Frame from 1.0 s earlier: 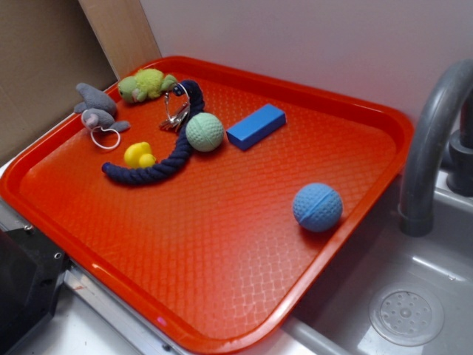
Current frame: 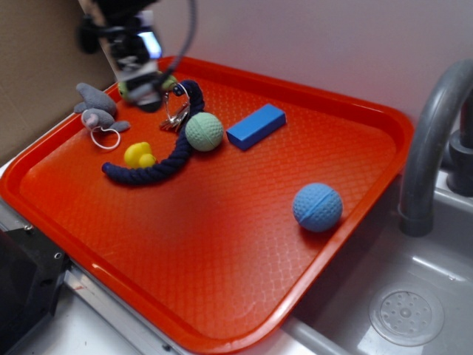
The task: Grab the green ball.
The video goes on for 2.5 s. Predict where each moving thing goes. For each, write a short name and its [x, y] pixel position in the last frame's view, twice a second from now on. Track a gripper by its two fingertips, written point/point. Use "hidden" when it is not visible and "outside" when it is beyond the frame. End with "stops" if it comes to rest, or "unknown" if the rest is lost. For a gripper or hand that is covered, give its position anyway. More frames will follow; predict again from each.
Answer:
green dimpled ball: [205, 132] [206, 134] [210, 144] [205, 146] [186, 141] hidden
robot's right gripper: [151, 51]/[160, 84] [197, 89]/[199, 119] [213, 124]/[215, 149] [216, 138]/[217, 158] [146, 83]/[150, 103] outside

